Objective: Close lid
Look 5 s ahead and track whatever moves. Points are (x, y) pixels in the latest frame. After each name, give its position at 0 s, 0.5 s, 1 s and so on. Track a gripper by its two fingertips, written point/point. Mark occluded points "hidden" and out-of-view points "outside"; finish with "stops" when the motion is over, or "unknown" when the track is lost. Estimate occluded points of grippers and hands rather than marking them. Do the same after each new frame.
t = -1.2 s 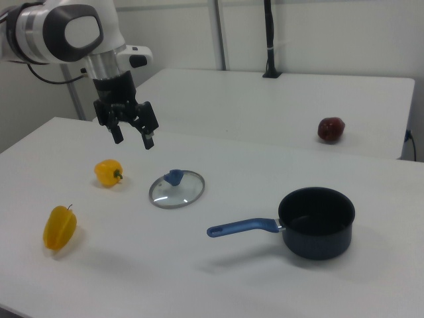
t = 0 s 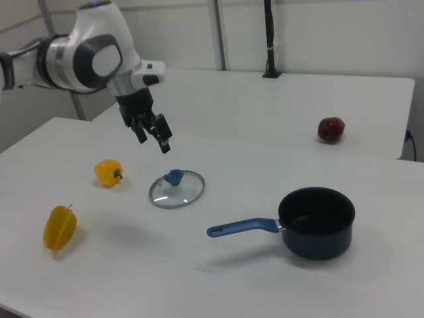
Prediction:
glass lid with blue knob: (177, 189) (177, 189) (177, 189) (176, 189) (175, 189) (175, 187) (176, 184) (177, 182) (205, 159) (243, 170) (282, 188)
gripper: (167, 151)/(146, 142) (181, 168)/(162, 157) (186, 182)/(167, 172) (187, 181)/(170, 173) (184, 180)/(168, 173) (183, 183)/(164, 174) (182, 184)/(167, 178) (181, 181)/(169, 175) (202, 153)/(191, 146) (271, 166)/(257, 157) (319, 188)/(303, 177)

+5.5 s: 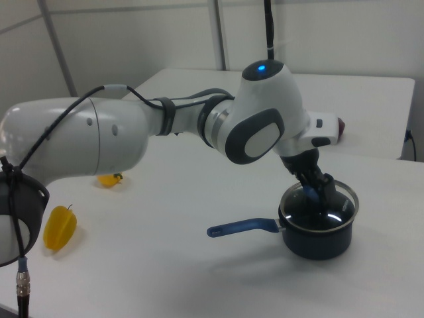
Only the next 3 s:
gripper: (328, 201)/(311, 189) (324, 205)/(307, 193) (325, 206)/(304, 191) (330, 194)/(303, 176) (279, 149)/(252, 138) (186, 123)/(158, 119) (156, 134)/(129, 130)

